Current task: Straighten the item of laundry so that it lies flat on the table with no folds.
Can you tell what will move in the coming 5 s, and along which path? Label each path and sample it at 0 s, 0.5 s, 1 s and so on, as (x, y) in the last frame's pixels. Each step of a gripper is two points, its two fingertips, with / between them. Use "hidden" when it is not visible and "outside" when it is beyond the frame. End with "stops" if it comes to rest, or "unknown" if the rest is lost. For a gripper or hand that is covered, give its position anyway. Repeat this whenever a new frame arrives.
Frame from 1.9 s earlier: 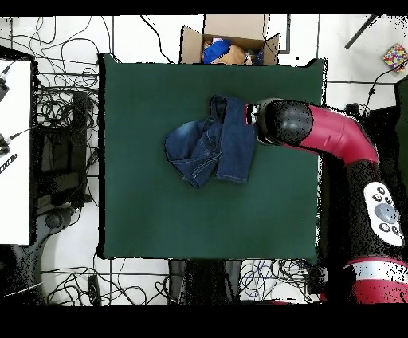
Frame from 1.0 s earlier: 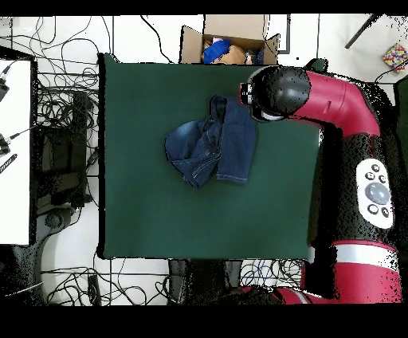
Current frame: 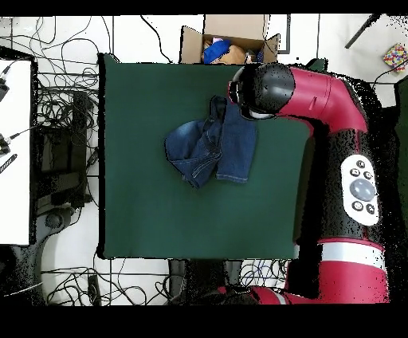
gripper: (243, 92)/(257, 90) (240, 96)/(253, 95) (223, 97)/(237, 95) (210, 96)/(224, 94) (215, 99)/(229, 98) (219, 104)/(231, 104) (213, 108)/(225, 107) (203, 104)/(216, 102) (206, 98)/(219, 97) (203, 106)/(216, 105) (195, 118)/(208, 116)

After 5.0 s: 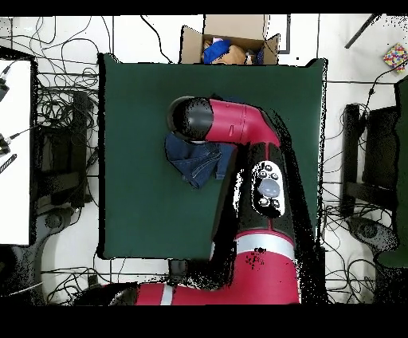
gripper: (195, 118)/(208, 116) (194, 118)/(207, 116) (194, 118)/(206, 117) (200, 119)/(211, 119) (215, 119)/(226, 119) (221, 119)/(233, 120) (219, 119)/(231, 119) (219, 118)/(232, 118) (215, 117)/(227, 117) (210, 118)/(223, 118) (208, 126)/(221, 126)

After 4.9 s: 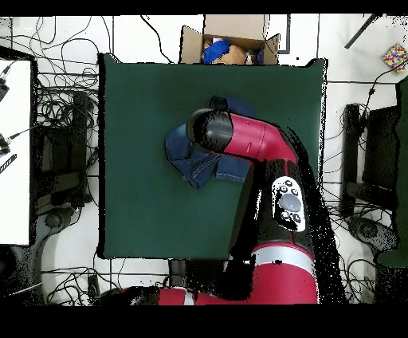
gripper: (209, 122)/(222, 122) (206, 135)/(218, 135) (209, 139)/(221, 139) (210, 138)/(221, 138) (210, 137)/(221, 137) (210, 137)/(221, 137) (209, 137)/(220, 137) (207, 137)/(218, 137) (195, 131)/(206, 131) (189, 122)/(201, 122) (192, 123)/(204, 122)

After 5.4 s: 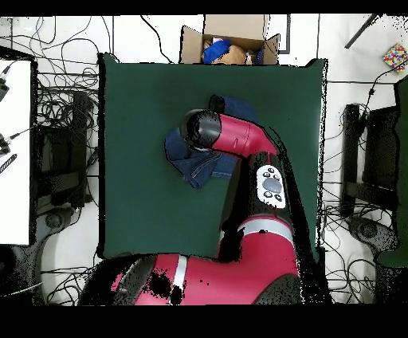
blue jeans: (212, 141) (212, 141) (213, 141) (215, 142) (218, 142) (219, 142) (218, 139) (217, 130) (229, 121) (249, 113) (273, 115)
gripper: (198, 127)/(209, 127) (199, 130)/(210, 130) (200, 133)/(212, 134) (207, 135)/(218, 136) (217, 136)/(220, 136) (219, 136)/(219, 136) (218, 136)/(218, 136) (225, 127)/(225, 127) (247, 99)/(247, 99) (277, 87)/(277, 87) (302, 94)/(302, 94)

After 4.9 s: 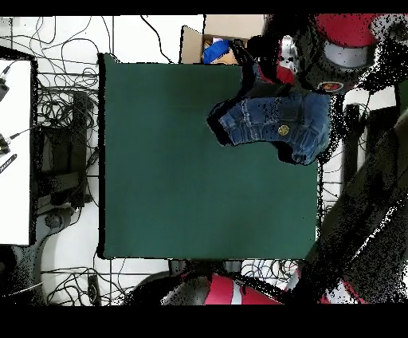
blue jeans: (270, 115) (283, 117) (291, 109) (295, 92) (284, 78) (273, 51) (264, 44) (254, 44) (237, 49) (219, 61) (223, 74)
gripper: (295, 93)/(295, 93) (321, 89)/(321, 89) (332, 81)/(332, 81) (330, 60)/(330, 60) (319, 40)/(319, 40) (303, 6)/(303, 6) outside outside (249, 10)/(249, 10) (224, 40)/(224, 40) (239, 67)/(239, 67)

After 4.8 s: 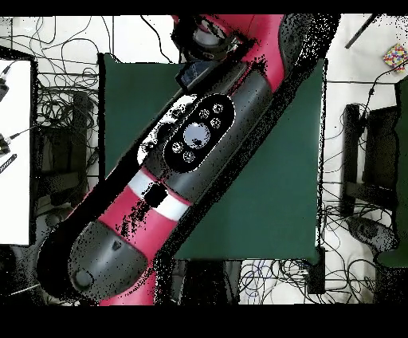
blue jeans: (218, 69) (231, 82) (251, 110) (255, 114) (258, 117) (256, 127) (248, 138) (239, 150) (229, 160) (216, 167) (209, 166)
gripper: (226, 56)/(226, 56) (261, 78)/(261, 78) (283, 109)/(283, 109) (291, 124)/(291, 124) (279, 143)/(279, 143) (262, 163)/(262, 163) (242, 182)/(242, 182) (228, 196)/(228, 196) (216, 208)/(216, 208) (201, 219)/(201, 219) (186, 220)/(186, 220)

